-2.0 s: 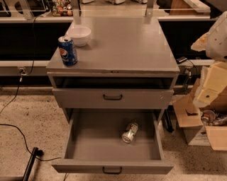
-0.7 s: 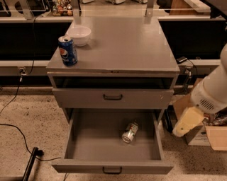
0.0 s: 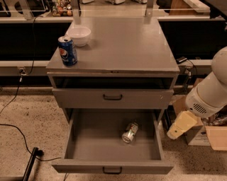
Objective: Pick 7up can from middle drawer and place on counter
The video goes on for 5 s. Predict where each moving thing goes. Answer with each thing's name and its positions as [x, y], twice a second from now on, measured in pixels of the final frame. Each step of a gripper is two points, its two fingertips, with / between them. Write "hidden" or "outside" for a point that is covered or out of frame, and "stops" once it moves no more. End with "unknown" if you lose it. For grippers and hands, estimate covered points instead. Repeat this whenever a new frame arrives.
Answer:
robot gripper with yellow fingers: [170, 136]/[193, 105] [160, 131]/[184, 106] [155, 129]/[178, 109] [153, 128]/[175, 112] [148, 124]/[173, 112] [140, 121]/[171, 114] [130, 119]/[167, 122] [129, 118]/[165, 124] [123, 120]/[158, 129] [116, 123]/[149, 135] [113, 124]/[143, 139]

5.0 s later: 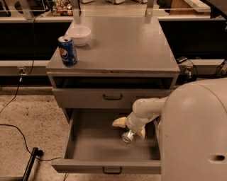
silver 7up can: [130, 132] [130, 132] [130, 132] [130, 132] [128, 131] [126, 130] [126, 129] [127, 130] [129, 130] [129, 128] [128, 127]
robot gripper with yellow fingers: [113, 124]/[143, 139] [115, 125]/[146, 138] [116, 127]/[146, 138] [113, 129]/[142, 140] [113, 132]/[136, 140] [115, 135]/[131, 139] [116, 136]/[131, 139] [117, 135]/[131, 139] [119, 136]/[132, 140] [118, 134]/[130, 138] [118, 134]/[129, 138]

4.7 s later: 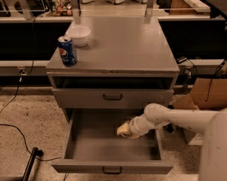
silver 7up can: [128, 127] [128, 127] [128, 127] [131, 125] [137, 120] [144, 115] [148, 95] [150, 72] [143, 59] [136, 51] [132, 49]
robot gripper with yellow fingers: [117, 134]/[129, 138] [118, 134]/[129, 138] [118, 135]/[129, 137] [121, 134]/[131, 136] [127, 132]/[136, 132] [133, 130]/[142, 128] [137, 112]/[147, 110] [138, 88]/[151, 89] [132, 72]/[148, 75] [124, 61]/[142, 65] [121, 58]/[139, 62]

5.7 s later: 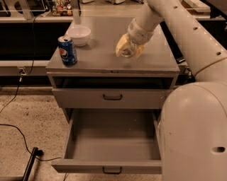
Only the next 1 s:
silver 7up can: [128, 46] [127, 56] [127, 56]
robot gripper with yellow fingers: [117, 54]/[136, 58] [107, 47]/[146, 57] [108, 46]/[148, 57]

